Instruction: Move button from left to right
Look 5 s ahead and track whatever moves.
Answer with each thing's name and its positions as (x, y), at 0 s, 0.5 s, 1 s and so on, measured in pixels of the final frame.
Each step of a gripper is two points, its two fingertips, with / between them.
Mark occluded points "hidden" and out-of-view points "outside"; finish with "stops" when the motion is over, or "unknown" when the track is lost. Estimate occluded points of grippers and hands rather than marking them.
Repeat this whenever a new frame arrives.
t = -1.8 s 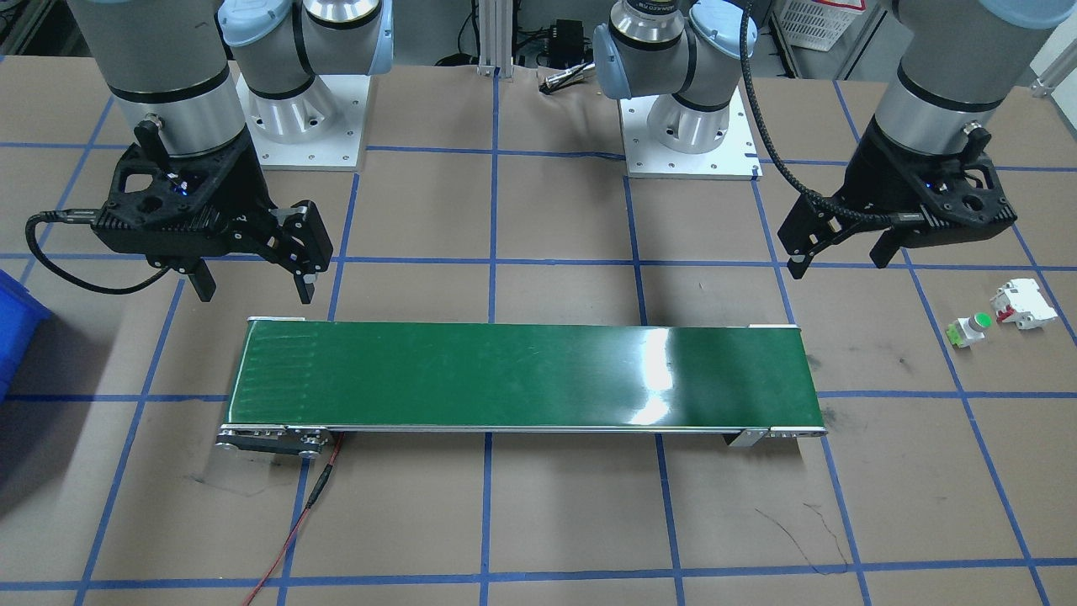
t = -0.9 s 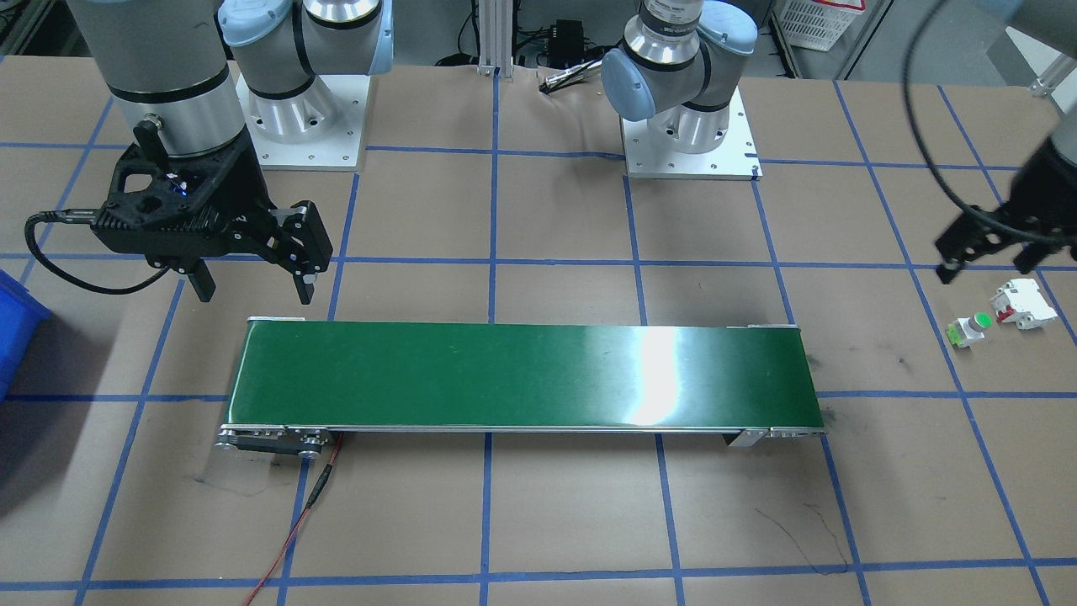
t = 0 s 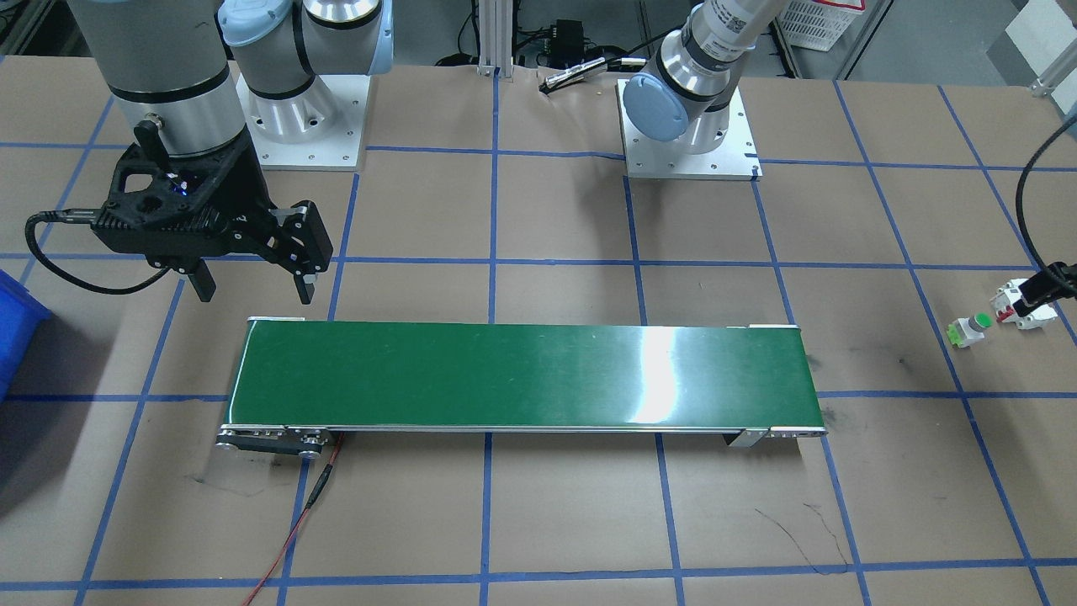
green push button: (968, 330) (968, 330) (968, 330) (968, 330) (968, 329) (970, 328) (950, 332) (884, 348) (824, 363) (802, 372) (774, 378)
robot's left gripper: (1069, 307)/(1015, 314) (1041, 319)/(992, 326) (1007, 332)/(963, 339) (979, 340)/(956, 345) (964, 341)/(964, 341) (984, 336)/(984, 336) (947, 348)/(947, 348) (856, 368)/(856, 368) (815, 384)/(815, 384) (797, 390)/(796, 390) (821, 384)/(764, 388)

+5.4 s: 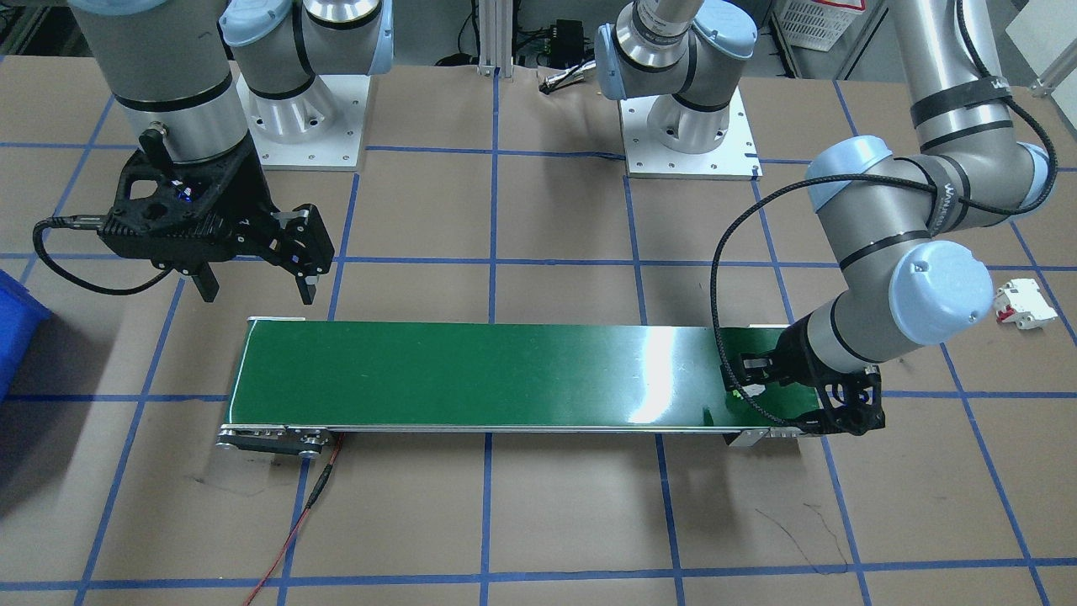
green push button: (747, 380) (705, 379) (662, 378) (618, 378) (574, 377) (529, 377) (483, 377) (439, 377) (400, 377) (364, 378) (343, 379)
robot's left gripper: (788, 379)/(728, 384) (778, 327)/(715, 331) (878, 274)/(804, 286) (928, 260)/(847, 276) (939, 251)/(859, 268) (942, 246)/(862, 262) (967, 242)/(884, 259) (973, 246)/(890, 263) stops
robot's right gripper: (308, 298)/(217, 295) (309, 297)/(219, 294) (321, 302)/(230, 303) (345, 329)/(257, 335) (397, 376)/(321, 389) (424, 403)/(358, 412) (449, 384)/(390, 387) (453, 365)/(397, 365) (410, 374)/(410, 374) (383, 376)/(383, 376) (298, 382)/(298, 382)

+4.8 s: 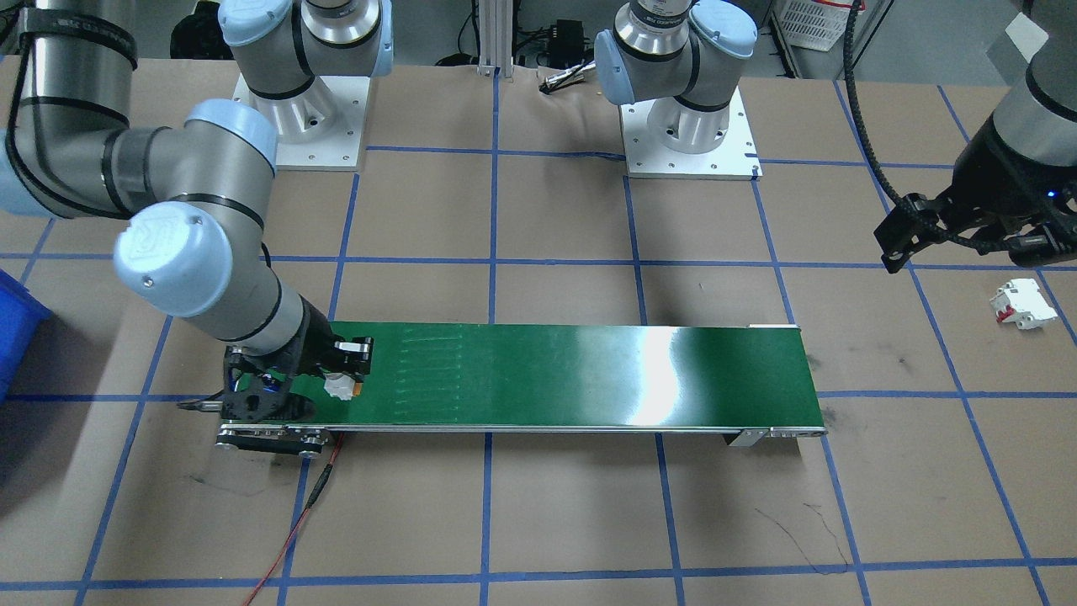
robot's left gripper: (976, 247)/(893, 265) (978, 241)/(895, 259) (980, 241)/(896, 259) (981, 242)/(897, 260) (976, 242)/(892, 261) (934, 252)/(853, 268) (878, 261)/(796, 277) (860, 264)/(777, 280) stops
robot's right gripper: (349, 376)/(349, 376) (165, 389)/(165, 389) outside outside outside outside outside outside outside outside outside

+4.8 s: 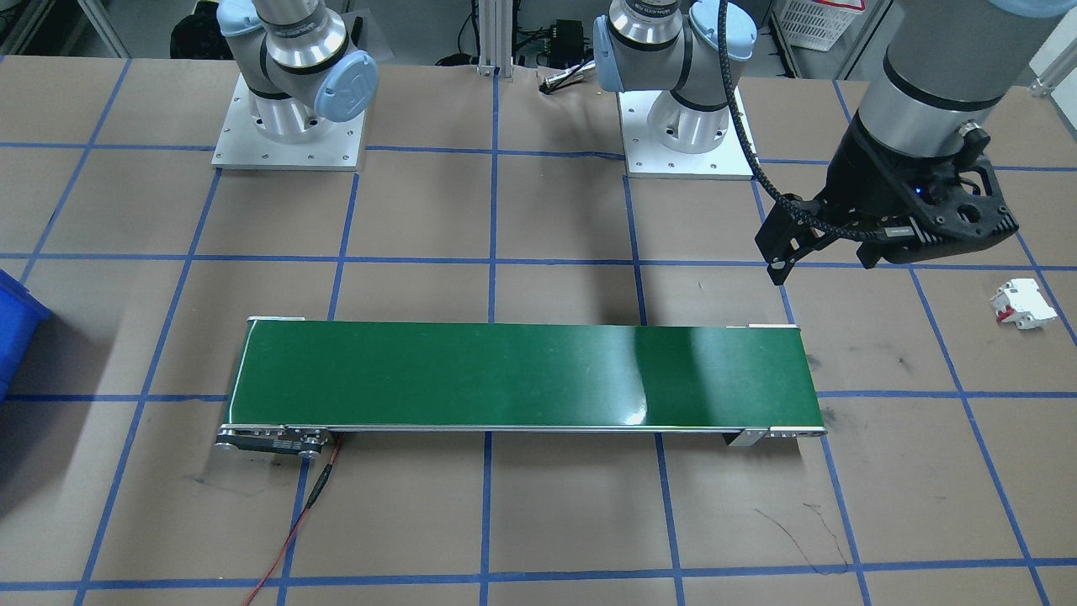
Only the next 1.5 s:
robot's right gripper: outside (147, 263)/(47, 272) (297, 236)/(200, 245) (305, 236)/(209, 244)

